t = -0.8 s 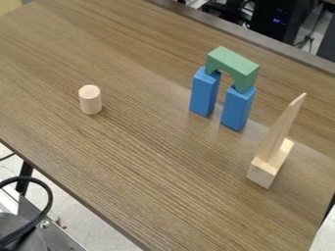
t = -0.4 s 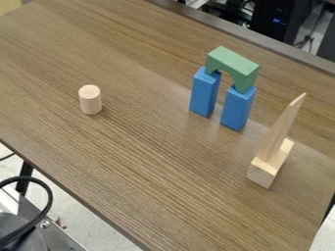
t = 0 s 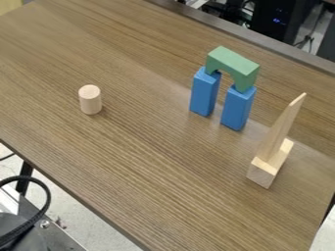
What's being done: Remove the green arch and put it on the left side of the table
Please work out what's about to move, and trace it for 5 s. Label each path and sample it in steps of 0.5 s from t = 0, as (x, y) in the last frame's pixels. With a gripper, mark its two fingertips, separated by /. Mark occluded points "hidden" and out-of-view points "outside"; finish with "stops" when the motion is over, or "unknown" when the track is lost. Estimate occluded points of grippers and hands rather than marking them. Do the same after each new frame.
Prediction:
green arch block: (232, 68) (232, 68) (232, 68) (232, 68) (232, 68) (232, 68) (231, 68) (231, 69) (229, 63) (222, 39) (178, 14)
black robot gripper: outside outside outside outside outside (228, 61)/(260, 46) (227, 66)/(253, 52) (226, 71)/(244, 59) (225, 69)/(238, 57) (218, 46)/(230, 34) (175, 21)/(184, 10)

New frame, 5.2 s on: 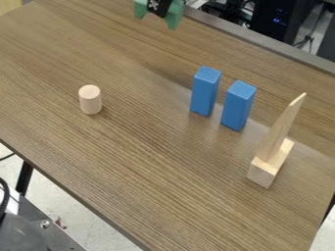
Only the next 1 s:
green arch block: (159, 8) (149, 33) (153, 50)
black robot gripper: (157, 14)/(163, 3) (150, 40)/(153, 28) (154, 56)/(157, 45)

